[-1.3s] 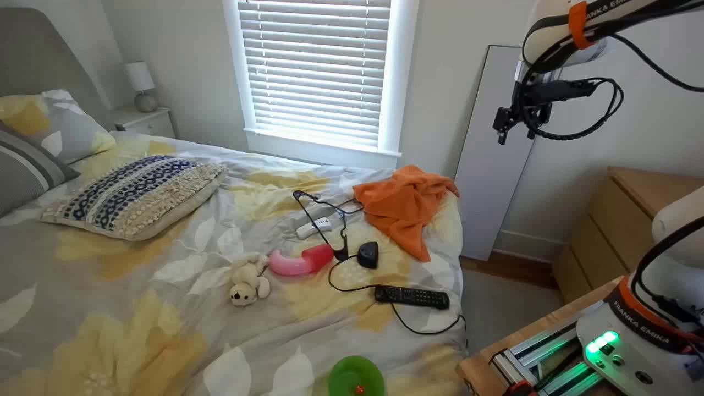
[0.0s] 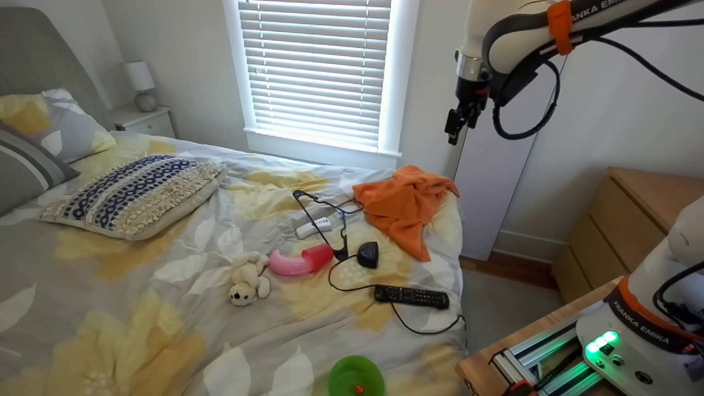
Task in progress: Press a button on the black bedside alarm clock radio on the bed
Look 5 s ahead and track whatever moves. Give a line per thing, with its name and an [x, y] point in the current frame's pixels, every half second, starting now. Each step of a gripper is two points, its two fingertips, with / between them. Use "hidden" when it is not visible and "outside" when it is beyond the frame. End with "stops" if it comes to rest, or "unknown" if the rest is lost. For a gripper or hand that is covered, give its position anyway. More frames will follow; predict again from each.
gripper: [471, 127]/[454, 143] [424, 145]/[417, 163] [403, 166]/[401, 182] [401, 165]/[399, 181] [387, 177]/[385, 193] [374, 206]/[372, 222] [364, 222]/[362, 229] [362, 239]/[362, 239] [363, 244]/[363, 244] stops

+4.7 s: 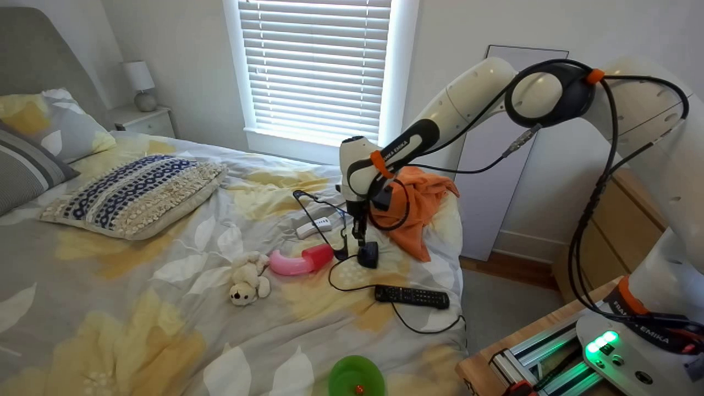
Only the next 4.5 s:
gripper: [363, 245]/[363, 245] [361, 247]/[361, 247] [362, 248]/[362, 248] [360, 250]/[360, 250] [360, 255]/[360, 255] [357, 254]/[357, 254] [361, 252]/[361, 252] [378, 252]/[378, 252] [396, 247]/[395, 253] [406, 224]/[403, 243]

